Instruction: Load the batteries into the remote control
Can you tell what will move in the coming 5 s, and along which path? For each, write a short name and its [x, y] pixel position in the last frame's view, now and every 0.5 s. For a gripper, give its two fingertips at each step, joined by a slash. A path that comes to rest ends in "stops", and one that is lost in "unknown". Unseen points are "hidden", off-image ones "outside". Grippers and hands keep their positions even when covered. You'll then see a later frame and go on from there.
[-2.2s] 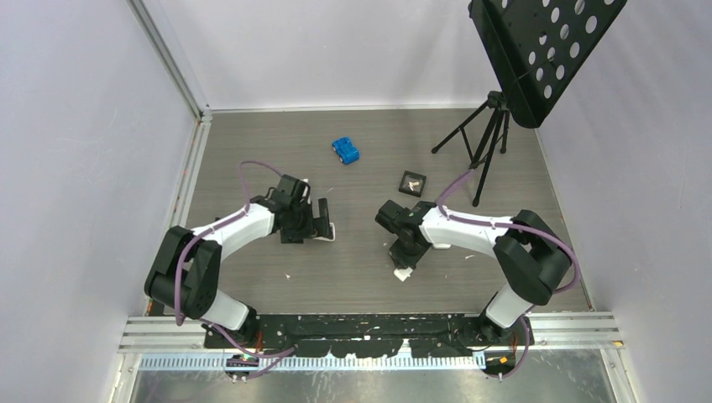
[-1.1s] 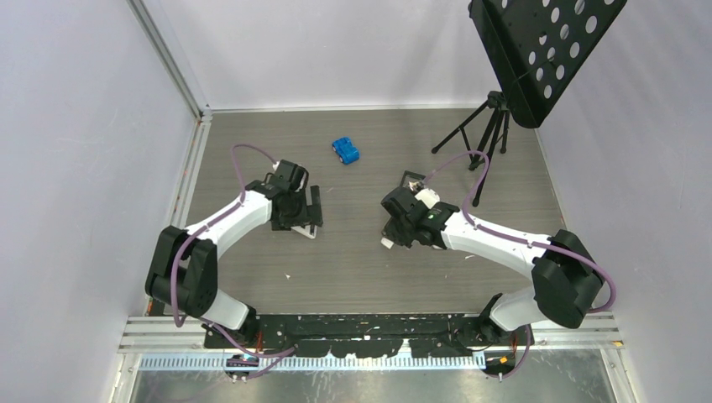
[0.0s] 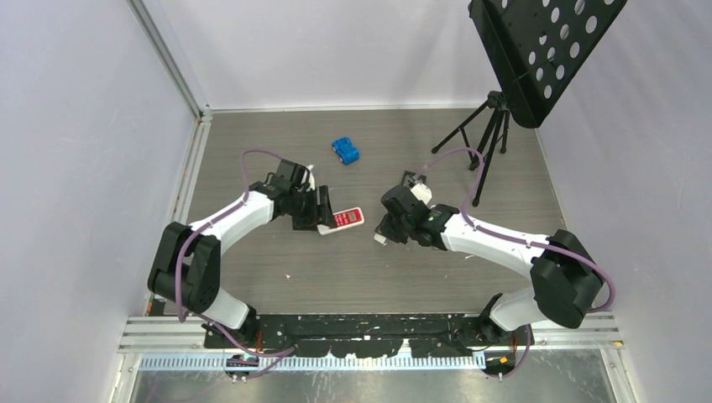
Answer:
white remote control with red face: [340, 220] [340, 222] [340, 223] [348, 228] [358, 226] [370, 224] [371, 225] [368, 228] [361, 229] stops
small white battery cover: [382, 237] [387, 236] [398, 237] [401, 237] [399, 235] [396, 238] [388, 235] [381, 229] [375, 225] [390, 228] [406, 236]
robot's left gripper: [318, 228]/[336, 224] [330, 211]/[356, 220] [337, 211]/[358, 227] [346, 214]/[359, 224] [361, 222]/[373, 220] [370, 220]/[376, 210] [370, 224]/[377, 213] [366, 224]/[377, 211] [346, 225]/[366, 215] [343, 226]/[367, 222] [347, 226]/[374, 226]
robot's right gripper: [378, 230]/[378, 230] [385, 230]/[385, 230] [396, 231]/[396, 231] [400, 231]/[400, 231] [396, 226]/[396, 226] [395, 235]/[395, 235] [385, 232]/[385, 232] [376, 223]/[376, 223] [370, 221]/[370, 221] [386, 223]/[386, 223] [403, 232]/[404, 233]

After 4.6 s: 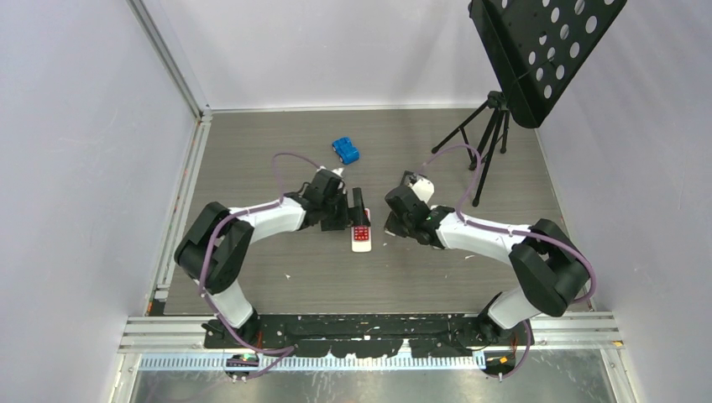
white remote control with red face: [360, 229] [360, 229] [363, 227] [366, 225] [364, 221] [370, 196] [375, 185] [363, 186] [349, 213] [343, 243] [343, 246]
small white battery cover: [392, 228] [408, 237] stops
robot's left gripper: [344, 227]/[369, 223] [347, 226]/[373, 226] [353, 224]/[370, 224] [358, 220]/[375, 221] [350, 223]/[364, 220] [372, 191]/[378, 187] [376, 179]/[377, 173] [354, 179]/[364, 173] [263, 196]/[294, 184] [247, 204]/[279, 191] [250, 206]/[283, 195]
robot's right gripper: [389, 224]/[389, 224] [403, 232]/[405, 233] [400, 230]/[407, 233] [391, 231]/[410, 236] [386, 220]/[409, 228] [373, 208]/[388, 213] [364, 199]/[369, 204] [360, 200]/[370, 200] [348, 247]/[360, 233] [354, 253]/[360, 235] [355, 259]/[360, 239]

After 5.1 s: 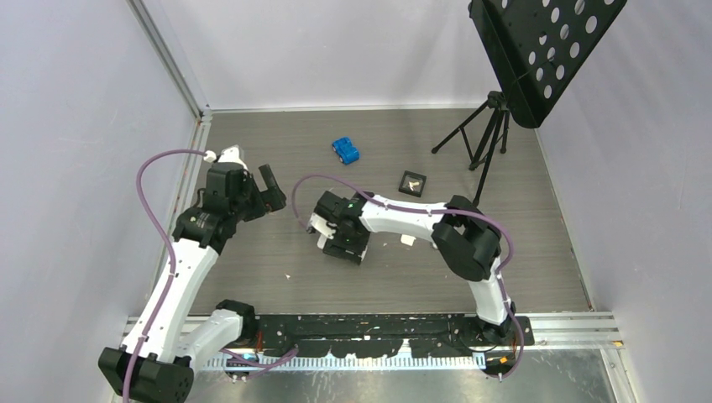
robot's left gripper: [251, 207]/[283, 195] [261, 214]/[291, 203] [292, 236]/[314, 225] [311, 240]/[325, 235] [351, 243]/[355, 242] [363, 252]/[364, 251] [363, 249]/[363, 249] [361, 248]/[361, 248] [362, 248]/[363, 248] [363, 249]/[364, 249] [360, 233]/[367, 233]
robot's right gripper: [356, 261]/[363, 240] [378, 226]/[385, 222] [394, 224]/[405, 225] [400, 229]/[410, 231] [404, 232]/[405, 233] [404, 232]/[405, 232] [404, 232]/[405, 232] [404, 233]/[405, 233] [404, 233]/[404, 233] [404, 233]/[404, 233] [402, 226]/[402, 226]

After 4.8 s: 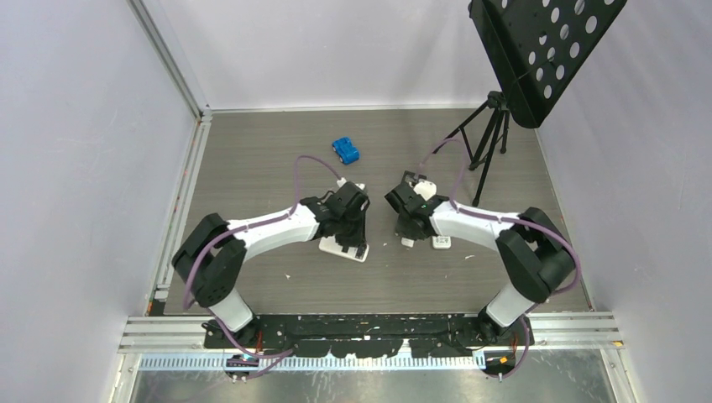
small white battery cover: [407, 239] [396, 215] [384, 197] [374, 188] [373, 183] [374, 194] [376, 206] [365, 242] [361, 248] stops
robot's left gripper: [363, 244]/[365, 244] [342, 222]/[362, 214] [368, 200]/[371, 182] [378, 191]/[373, 178] [373, 181]/[372, 180] [376, 186]/[376, 185] [345, 204]/[357, 189] [304, 240]/[323, 231] [305, 245]/[320, 239] stops
robot's right gripper: [404, 233]/[404, 233] [396, 214]/[396, 214] [384, 190]/[384, 190] [374, 183]/[374, 183] [379, 182]/[379, 182] [377, 188]/[378, 189] [377, 204]/[377, 204] [364, 239]/[364, 239] [359, 244]/[359, 244] stops

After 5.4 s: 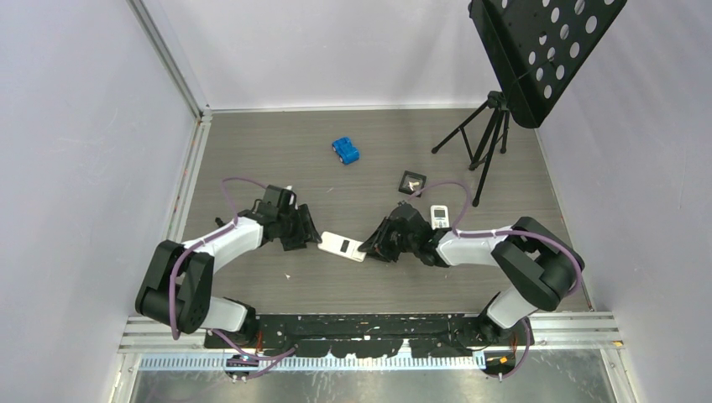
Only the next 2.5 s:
robot's right gripper: [359, 249]/[364, 253] [362, 248]/[368, 252] [363, 250]/[367, 252] [365, 252]/[369, 254] [363, 253]/[364, 253] [372, 234]/[379, 238]

